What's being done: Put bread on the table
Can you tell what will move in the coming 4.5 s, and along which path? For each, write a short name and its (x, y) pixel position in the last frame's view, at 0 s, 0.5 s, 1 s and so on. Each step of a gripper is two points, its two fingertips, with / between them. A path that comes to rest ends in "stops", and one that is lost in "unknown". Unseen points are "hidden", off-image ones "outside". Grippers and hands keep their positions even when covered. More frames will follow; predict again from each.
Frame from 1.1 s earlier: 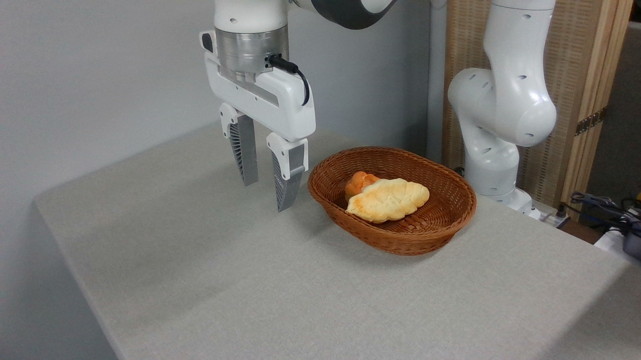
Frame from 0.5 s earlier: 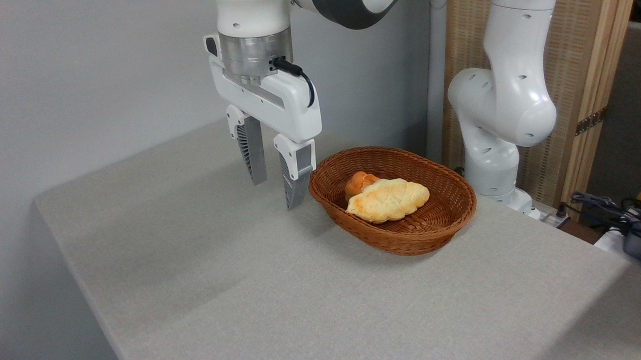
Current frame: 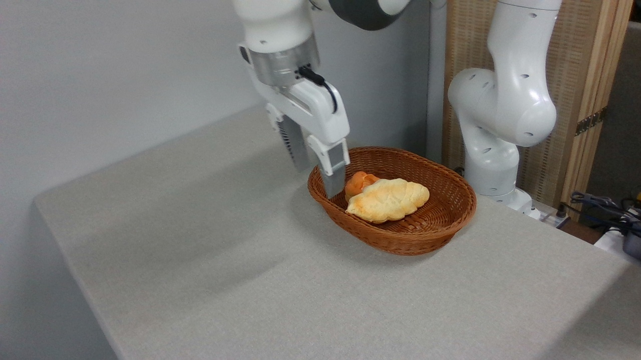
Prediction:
golden croissant bread: (388, 200) (388, 201) (390, 201) (394, 203) (393, 201) (385, 189) (344, 173) (283, 200) (255, 217) (210, 231)
robot gripper: (301, 170)/(333, 197) (344, 182)/(365, 210) (377, 192)/(390, 221) (373, 198)/(381, 219) (373, 199)/(380, 215) (364, 184)/(370, 199) (322, 166)/(330, 178) (261, 192)/(272, 203) (241, 207)/(256, 223) (229, 203)/(255, 230)

